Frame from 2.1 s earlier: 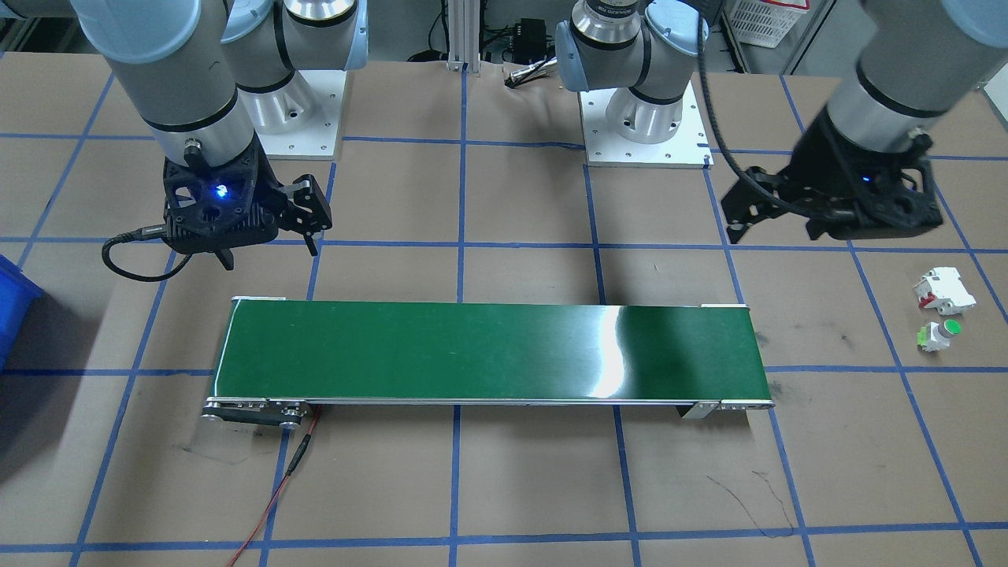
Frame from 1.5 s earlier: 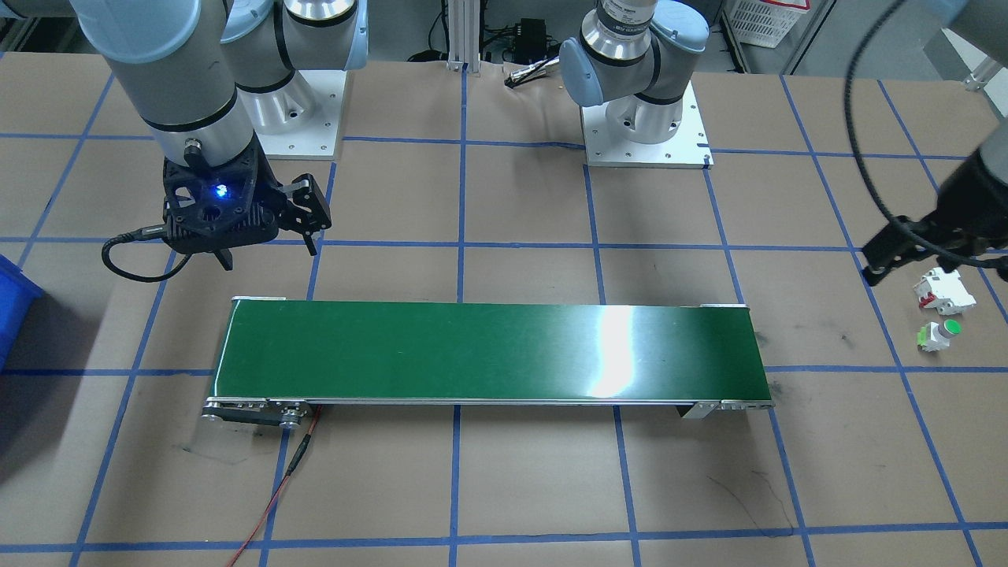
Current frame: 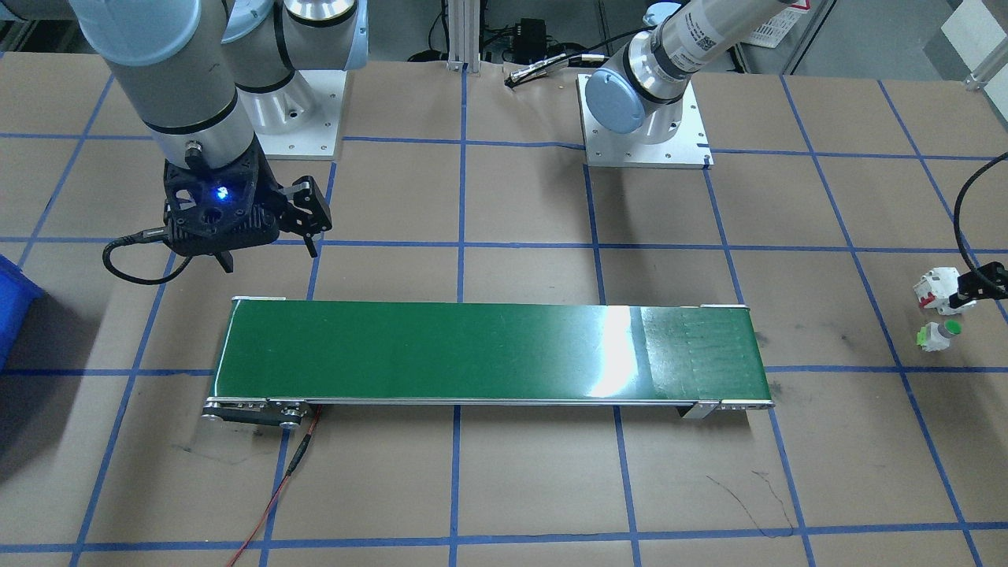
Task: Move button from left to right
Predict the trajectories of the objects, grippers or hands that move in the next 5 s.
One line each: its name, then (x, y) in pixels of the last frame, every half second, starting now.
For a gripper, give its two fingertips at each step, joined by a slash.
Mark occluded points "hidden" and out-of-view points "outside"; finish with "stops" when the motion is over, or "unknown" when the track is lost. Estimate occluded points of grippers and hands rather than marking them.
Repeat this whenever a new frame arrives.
green push button with white body: (937, 335) (937, 335) (937, 335) (939, 335) (943, 335) (948, 335) (928, 337) (857, 342) (786, 348) (741, 349) (712, 348)
robot's left gripper: outside/(958, 305) (990, 336)/(939, 316) (973, 342)/(925, 322) (930, 332)/(930, 332) (942, 330)/(942, 330) (973, 320)/(973, 320) (917, 339)/(917, 339) (819, 351)/(819, 351) (761, 344)/(761, 344) (769, 347)/(733, 343) (774, 344)/(717, 340)

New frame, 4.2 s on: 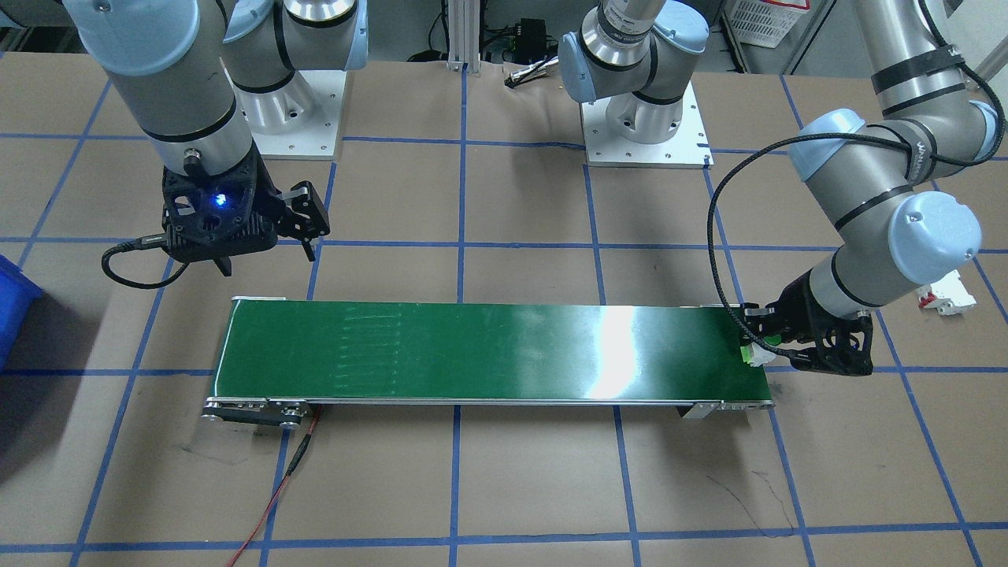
green push button with white body: (759, 350) (730, 349) (701, 347) (668, 346) (626, 346) (584, 346) (540, 345) (496, 345) (451, 346) (406, 348) (374, 349)
robot's left gripper: (755, 344)/(755, 344) (780, 347)/(724, 341) (761, 334)/(703, 333) (748, 266)/(688, 273) (813, 242)/(743, 252) (833, 225)/(760, 239) (802, 236)/(732, 244) (792, 238)/(723, 244) stops
robot's right gripper: (310, 256)/(232, 269) (306, 258)/(228, 271) (297, 260)/(218, 272) (295, 260)/(216, 274) (289, 272)/(208, 285) (324, 299)/(250, 304) (392, 329)/(327, 327) (428, 342)/(369, 331) (441, 351)/(386, 333) (433, 356)/(394, 342) (384, 350)/(384, 350)

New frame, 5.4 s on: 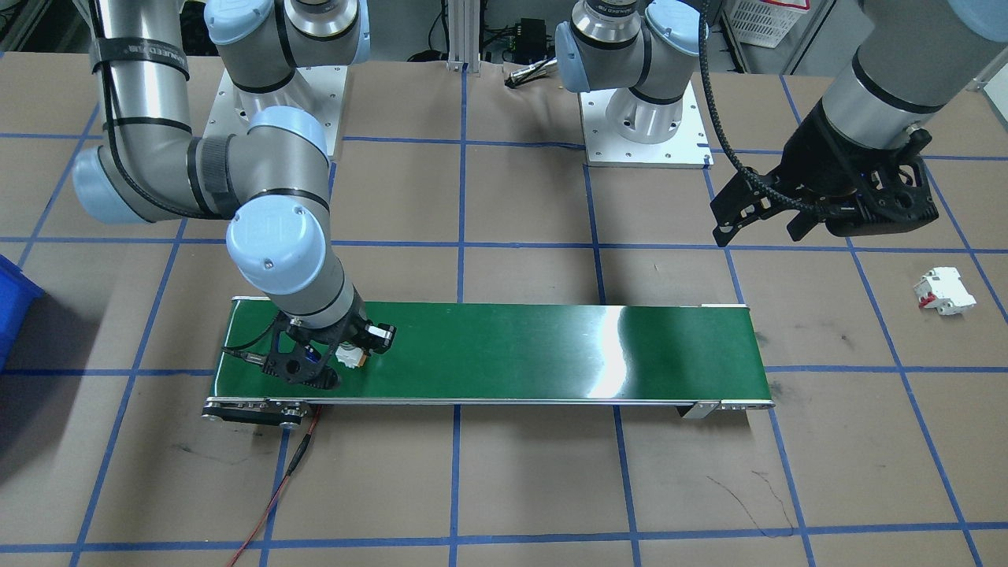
green push button with white body: (353, 350) (212, 319) hidden hidden hidden hidden hidden hidden hidden hidden hidden
robot's right gripper: (361, 348)/(361, 348) (264, 329)/(264, 329) (53, 281)/(53, 281) outside outside outside outside outside outside outside outside

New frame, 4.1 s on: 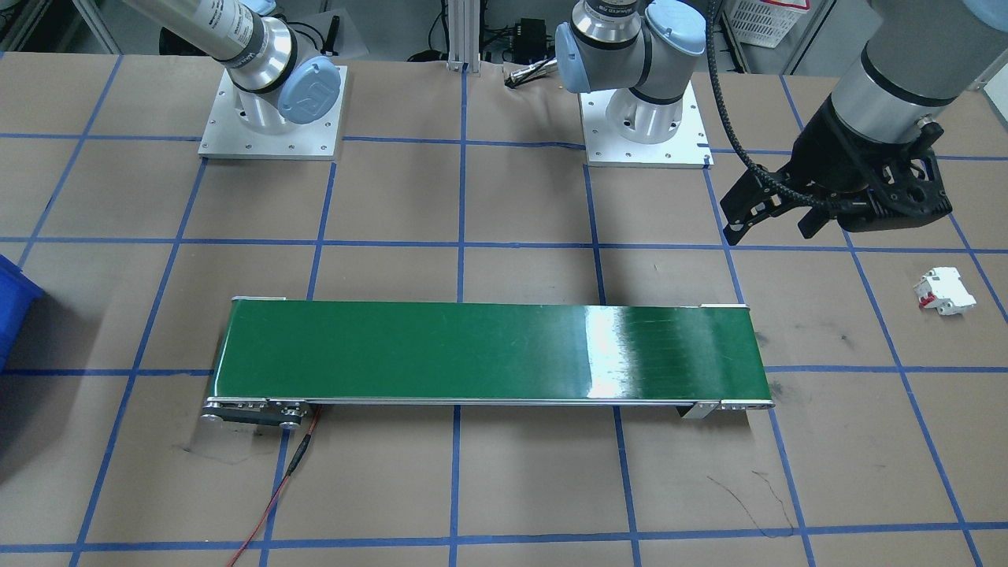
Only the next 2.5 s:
robot's right gripper: outside outside outside (97, 257)/(5, 260) (262, 231)/(173, 231) (303, 223)/(217, 223)

